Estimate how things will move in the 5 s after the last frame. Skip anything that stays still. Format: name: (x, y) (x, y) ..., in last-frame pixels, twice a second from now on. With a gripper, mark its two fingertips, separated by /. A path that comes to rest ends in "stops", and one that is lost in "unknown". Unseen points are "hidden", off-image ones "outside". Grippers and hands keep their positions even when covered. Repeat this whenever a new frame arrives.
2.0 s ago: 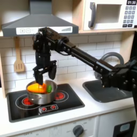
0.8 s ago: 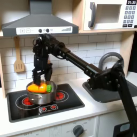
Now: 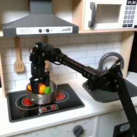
orange toy carrot: (39, 89) (39, 89) (40, 86) (41, 83) (44, 80) (48, 79) (55, 81) (62, 83) (70, 84) (79, 85) (84, 86)
gripper: (35, 92)/(44, 88) (37, 93)/(44, 89) (38, 93)/(44, 89) (40, 86)/(46, 83) (47, 82)/(54, 79) (46, 83)/(53, 80) (54, 85)/(61, 82) (61, 86)/(68, 83) (67, 86)/(75, 84) (76, 88)/(83, 86) (81, 89)/(88, 88)

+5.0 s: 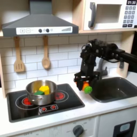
orange toy carrot: (84, 86) (87, 87) (91, 86) (96, 85) (102, 83) (105, 82) (102, 99) (102, 98) (102, 97) (103, 97) (103, 97)
gripper: (81, 89)/(88, 88) (83, 89)/(91, 89) (85, 88)/(93, 88) (91, 86)/(99, 87) (97, 85)/(105, 86) (100, 83)/(108, 84) (98, 82)/(109, 84) (93, 81)/(104, 83) (86, 84)/(98, 85) (78, 85)/(89, 85) (78, 85)/(89, 85)

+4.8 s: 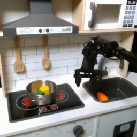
gripper: (78, 85)/(89, 85) (77, 87)/(87, 85) (70, 84)/(81, 82) (64, 82)/(74, 80) (55, 81)/(65, 78) (48, 81)/(59, 79) (45, 83)/(55, 81) (43, 84)/(53, 82) (41, 87)/(51, 84) (41, 90)/(51, 87) (40, 92)/(50, 90)

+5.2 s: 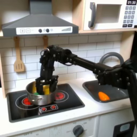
gripper: (40, 93)/(50, 91) (40, 94)/(50, 92) (41, 95)/(50, 92) (45, 93)/(48, 93) (48, 94)/(48, 94) (45, 93)/(51, 91) (41, 87)/(51, 85) (37, 91)/(48, 89) (38, 92)/(48, 90) (41, 94)/(51, 90) (41, 94)/(50, 91)

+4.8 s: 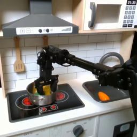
gripper: (41, 94)/(51, 90) (43, 94)/(48, 92) (46, 93)/(46, 93) (46, 93)/(47, 93) (43, 91)/(50, 88) (41, 93)/(50, 89) (42, 94)/(51, 90) (44, 93)/(52, 89) (43, 96)/(51, 92) (43, 98)/(51, 94) (43, 99)/(51, 96)

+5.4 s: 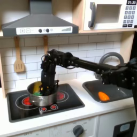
gripper: (46, 99)/(49, 98) (48, 97)/(48, 97) (48, 92)/(48, 92) (49, 88)/(49, 88) (48, 88)/(52, 87) (50, 87)/(61, 84) (58, 84)/(69, 82) (67, 84)/(78, 82) (75, 83)/(86, 82) (83, 83)/(95, 82) (89, 82)/(100, 82)

